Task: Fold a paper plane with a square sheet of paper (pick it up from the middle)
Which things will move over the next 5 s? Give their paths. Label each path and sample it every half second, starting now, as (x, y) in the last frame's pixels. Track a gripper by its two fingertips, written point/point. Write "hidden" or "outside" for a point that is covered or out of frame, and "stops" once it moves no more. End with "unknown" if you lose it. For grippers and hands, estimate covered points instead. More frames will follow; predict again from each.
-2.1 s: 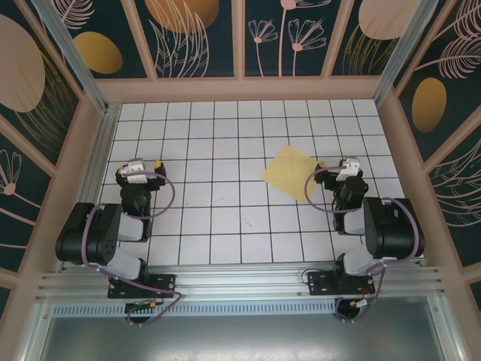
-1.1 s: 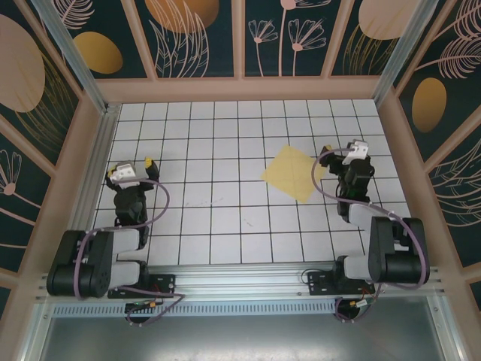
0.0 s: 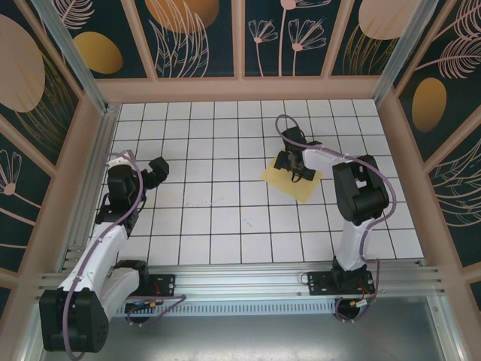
yellow square paper sheet: (292, 174) (267, 183) (258, 191) (256, 192) (256, 192) (256, 191) (253, 188) (251, 188) (251, 189) (247, 184) (245, 182)
robot's left gripper: (140, 173)/(161, 161) (149, 178)/(168, 166) (172, 186)/(186, 175) (224, 189)/(229, 186) (237, 192)/(237, 192) (236, 193)/(236, 193) (238, 192)/(238, 192) (240, 193)/(240, 193) (231, 189)/(236, 186) (226, 193)/(235, 185) (231, 188)/(236, 183)
robot's right gripper: (283, 166)/(305, 173) (256, 182)/(279, 180) (253, 178)/(279, 180) (260, 185)/(279, 189) (259, 187)/(279, 190) (255, 187)/(277, 191) (250, 187)/(271, 191) (250, 189)/(262, 191) (254, 191)/(259, 193) (248, 184)/(251, 187) (247, 182)/(250, 185)

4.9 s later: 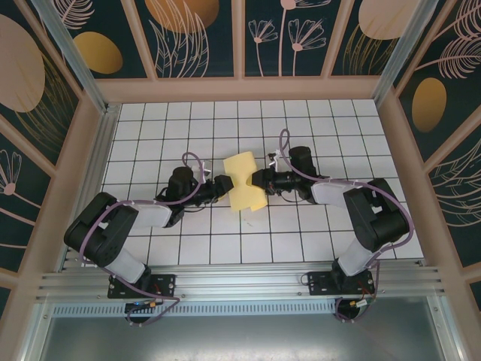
yellow square paper sheet: (244, 182) (246, 184) (252, 188) (257, 189) (259, 188) (262, 187) (261, 186) (265, 187) (270, 185) stops
robot's left gripper: (230, 189)/(236, 183) (234, 186)/(234, 186) (240, 191)/(240, 191) (245, 191)/(245, 191) (244, 190)/(244, 190) (247, 187)/(247, 187) (250, 188)/(250, 188) (253, 188)/(254, 188) (259, 185)/(259, 185) (264, 184)/(264, 184) (260, 184)/(260, 184)
robot's right gripper: (247, 182)/(250, 185) (247, 182)/(250, 185) (249, 188)/(256, 194) (256, 191)/(267, 199) (264, 190)/(284, 198) (266, 185)/(284, 189) (257, 195)/(269, 200) (267, 192)/(286, 199) (268, 180)/(285, 184) (270, 186)/(281, 192) (275, 180)/(285, 187)

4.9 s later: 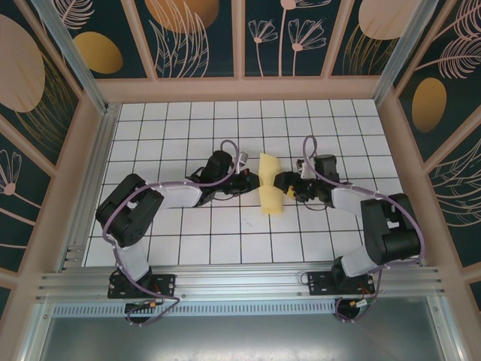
yellow square paper sheet: (271, 183) (267, 180) (266, 178) (262, 179) stops
robot's left gripper: (262, 184)/(262, 184) (259, 176)/(259, 176) (271, 170)/(271, 170) (271, 177)/(271, 177) (266, 178)/(266, 178) (260, 182)/(260, 182) (254, 179)/(254, 179) (252, 181)/(252, 181) stops
robot's right gripper: (272, 183)/(283, 191) (281, 184)/(287, 190) (271, 191)/(276, 195) (279, 189)/(285, 193) (283, 183)/(295, 190) (278, 185)/(291, 193) (272, 184)/(283, 190) (266, 181)/(277, 186) stops

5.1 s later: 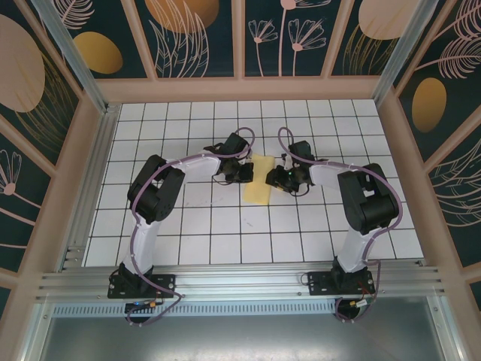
yellow square paper sheet: (259, 180) (259, 179) (258, 178) (258, 179) (255, 182) (248, 188) (246, 191) stops
robot's left gripper: (249, 179)/(249, 179) (249, 179)/(249, 179) (247, 175)/(250, 175) (238, 171)/(243, 170) (238, 173)/(244, 172) (226, 186)/(232, 185) (229, 189)/(234, 187) (230, 189)/(234, 187) stops
robot's right gripper: (267, 183)/(274, 186) (262, 182)/(269, 185) (264, 184)/(269, 186) (264, 184)/(269, 186) (265, 185)/(269, 186) (254, 196)/(257, 197) stops

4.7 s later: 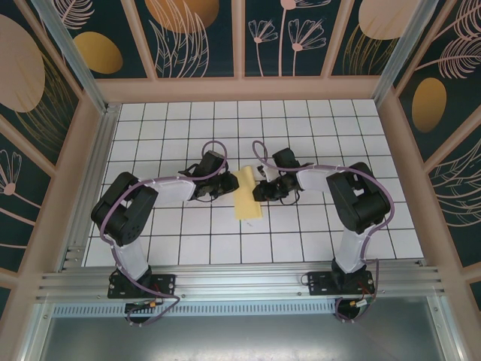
robot's right gripper: (254, 199)/(257, 198) (254, 199)/(257, 198) (254, 199)/(257, 198) (254, 199)/(257, 198) (254, 199)/(257, 198) (251, 199)/(257, 198) (262, 173)/(269, 174) (253, 194)/(255, 194) (255, 196)/(257, 196) (252, 195)/(254, 195) (254, 207)/(256, 207)

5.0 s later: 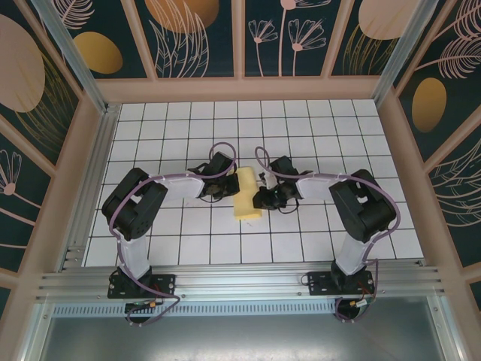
yellow square paper sheet: (247, 193) (247, 194) (247, 194) (247, 193) (247, 193) (247, 193) (239, 200) stops
robot's left gripper: (235, 189)/(235, 189) (235, 189)/(235, 189) (235, 189)/(235, 189) (235, 189)/(235, 189) (235, 189)/(235, 189) (236, 187)/(237, 187) (237, 201)/(239, 201) (237, 210)/(237, 209) stops
robot's right gripper: (254, 207)/(257, 207) (257, 210)/(260, 211) (255, 217)/(257, 218) (257, 206)/(260, 207) (252, 191)/(254, 191) (253, 190)/(255, 191) (247, 199)/(250, 200) (247, 198)/(250, 199) (245, 189)/(247, 190) (246, 186)/(248, 187) (246, 176)/(248, 177)

